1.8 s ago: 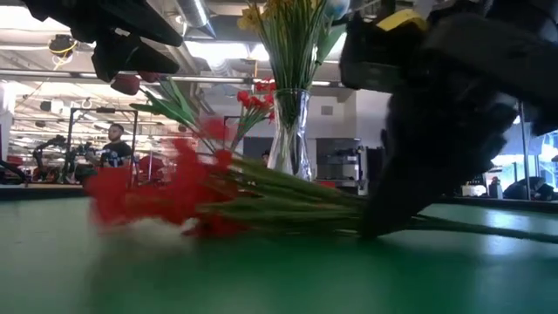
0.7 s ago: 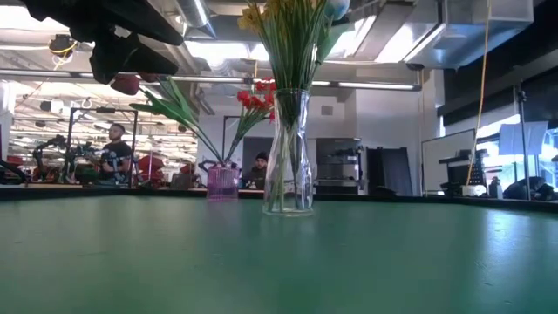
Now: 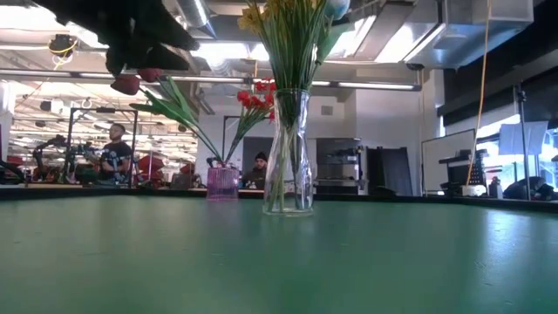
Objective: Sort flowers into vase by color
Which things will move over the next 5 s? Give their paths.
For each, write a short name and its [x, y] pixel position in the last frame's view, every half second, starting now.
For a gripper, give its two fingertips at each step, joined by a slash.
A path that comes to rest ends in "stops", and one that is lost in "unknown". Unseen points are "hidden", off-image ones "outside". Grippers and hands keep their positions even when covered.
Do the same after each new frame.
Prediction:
robot's left gripper: [190, 66]/[199, 49] [165, 129]/[180, 126] [195, 130]/[209, 125] [237, 53]/[248, 44] [262, 15]/outside [277, 31]/[284, 18] [279, 28]/[279, 28] [278, 28]/[278, 28] [278, 28]/[280, 26] [279, 20]/[285, 11] [278, 24]/[283, 14]
robot's right gripper: outside [304, 39]/[304, 40] [287, 57]/[287, 58] [281, 14]/[281, 15] outside outside [274, 2]/[274, 3] [273, 2]/[272, 9] [272, 6]/[272, 7] [273, 5]/[273, 6] outside

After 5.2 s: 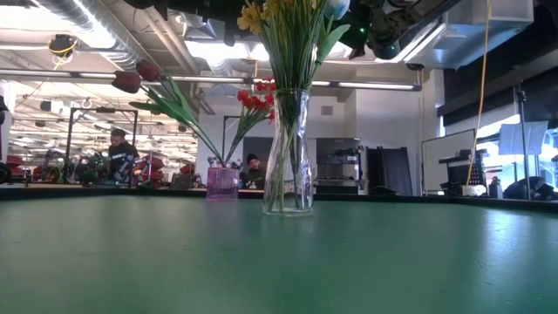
red flower bunch: hidden hidden hidden hidden hidden [193, 30] [212, 62] [226, 67] [224, 67] [217, 59] [215, 69]
robot's left gripper: [278, 25]/[284, 15] [281, 19]/[282, 17] [272, 20]/[272, 20] [228, 5]/[228, 4] [217, 43]/[217, 43] [195, 69]/[195, 69] [222, 107]/[222, 107] [225, 115]/[225, 115] [225, 116]/[225, 116] [223, 95]/[223, 95] [221, 89]/[221, 89]
robot's right gripper: outside outside outside/[268, 0] outside/[285, 11] [299, 56]/[299, 70] [303, 79]/[304, 93] [305, 84]/[305, 99] stops

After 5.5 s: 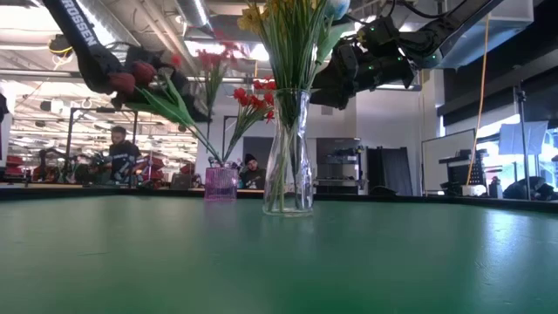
red flower bunch: [212, 78] [218, 94] [219, 104] [228, 102] [232, 104] [227, 105] [214, 98] [205, 59] [197, 54] [208, 75] [214, 91]
dark red tulips: [165, 107] [166, 107] [165, 108] [177, 102] [194, 97] [198, 95] [176, 99] [180, 98] [180, 98] [182, 97] [184, 96]
short red flower bunch: [248, 118] [248, 118] [248, 118] [247, 118] [245, 116] [239, 115] [235, 115] [233, 115] [233, 115] [231, 115] [220, 114]
robot's left gripper: [211, 118]/[211, 118] [214, 134]/[214, 134] [210, 146]/[210, 146] [229, 135]/[229, 135] [225, 150]/[225, 150] [222, 150]/[222, 150] [212, 141]/[212, 141] [207, 103]/[207, 103] [205, 99]/[205, 99] [216, 119]/[216, 119] [215, 137]/[215, 137]

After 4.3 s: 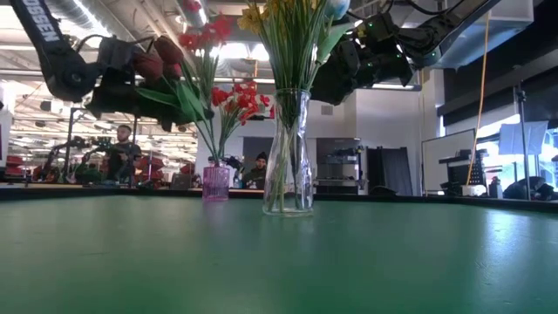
red flower bunch: [204, 66] [214, 87] [214, 97] [203, 98] [191, 96] [188, 97] [192, 99] stops
pink ribbed glass vase: [215, 182] [212, 182] [206, 182] [203, 182] [197, 182] [191, 182] stops
dark red tulips: [181, 98] [182, 97] [187, 94] [192, 97] [200, 100] [196, 97] [187, 97] stops
short red flower bunch: [233, 115] [228, 115] [209, 113] [201, 113] [192, 113] [187, 113] stops
robot's left gripper: [212, 114]/[212, 114] [216, 134]/[216, 134] [213, 148]/[213, 148] [210, 151]/[213, 149] [201, 148]/[206, 144] [188, 148]/[194, 143] [176, 135]/[185, 129] [166, 128]/[171, 119] [163, 70]/[163, 70] [148, 54]/[148, 54] [128, 15]/[128, 15]
robot's right gripper: [302, 81]/[301, 96] [302, 82]/[301, 96] [302, 82]/[301, 96] [302, 82]/[301, 96] [302, 82]/[301, 96] [302, 81]/[301, 95] [302, 81]/[301, 95] [310, 85]/[311, 98] [343, 84]/[345, 88] [386, 64]/[386, 64] [439, 33]/[439, 33]

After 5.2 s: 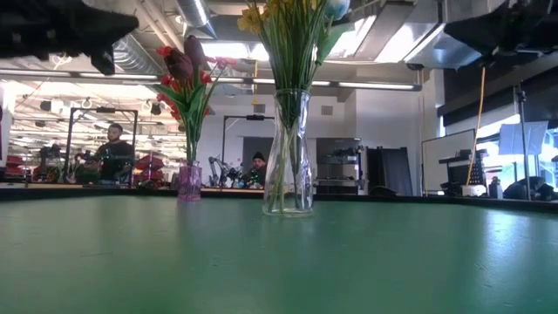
robot's left gripper: [136, 21]/[136, 21] [139, 51]/[139, 51] [137, 64]/[137, 64] stops
robot's right gripper: [445, 31]/[445, 31] [435, 63]/[435, 64] [432, 87]/[432, 88] stops

